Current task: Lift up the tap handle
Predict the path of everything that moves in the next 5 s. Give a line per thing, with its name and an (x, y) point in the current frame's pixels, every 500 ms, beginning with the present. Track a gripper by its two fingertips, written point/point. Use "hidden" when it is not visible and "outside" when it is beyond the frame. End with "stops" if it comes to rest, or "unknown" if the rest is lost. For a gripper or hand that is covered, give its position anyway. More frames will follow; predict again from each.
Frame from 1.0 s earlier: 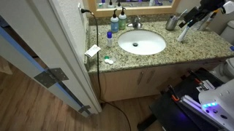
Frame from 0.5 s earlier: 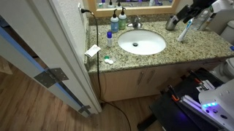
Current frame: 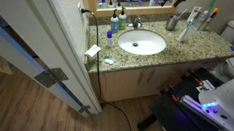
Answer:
gripper: (174, 5)/(162, 5) (167, 19)/(157, 20) (161, 12)/(152, 11) (151, 16)/(142, 15) (148, 17)/(139, 16) (147, 18)/(139, 17) (143, 18)/(139, 18) (141, 18)/(141, 18) (144, 18)/(139, 18) (145, 17)/(136, 17) (145, 19)/(136, 19)

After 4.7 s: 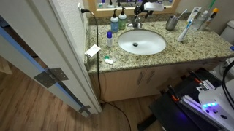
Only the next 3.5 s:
gripper: (145, 18)/(136, 18) (144, 19)/(137, 19) (141, 20)/(138, 20) (142, 19)/(139, 19) (144, 16)/(141, 16) (144, 15)/(141, 14) (144, 13)/(141, 13) (171, 0)/outside

